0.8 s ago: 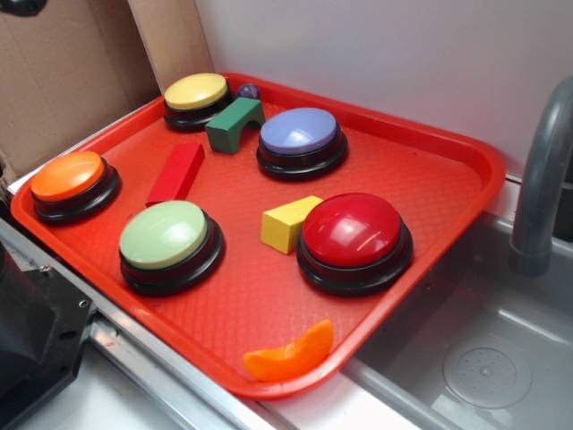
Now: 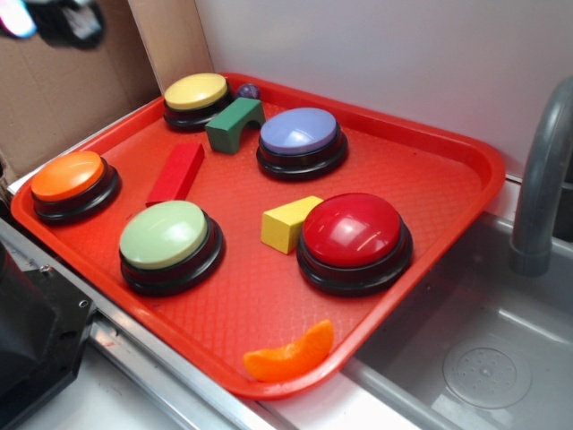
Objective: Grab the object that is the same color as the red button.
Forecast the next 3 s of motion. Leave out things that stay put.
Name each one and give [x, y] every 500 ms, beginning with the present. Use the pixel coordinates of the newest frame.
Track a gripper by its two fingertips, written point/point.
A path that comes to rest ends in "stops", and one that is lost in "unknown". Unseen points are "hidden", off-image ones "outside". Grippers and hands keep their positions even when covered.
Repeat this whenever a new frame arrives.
red rectangular block: [176, 176] [176, 176] [176, 176] [179, 176] [182, 177] [159, 186] [141, 131]
robot's right gripper: [36, 43]/[91, 48] [112, 118]/[177, 120] [140, 154]/[202, 155] [154, 177]/[213, 178] [171, 178]/[214, 176] [160, 183]/[202, 183] [152, 114]/[193, 124]

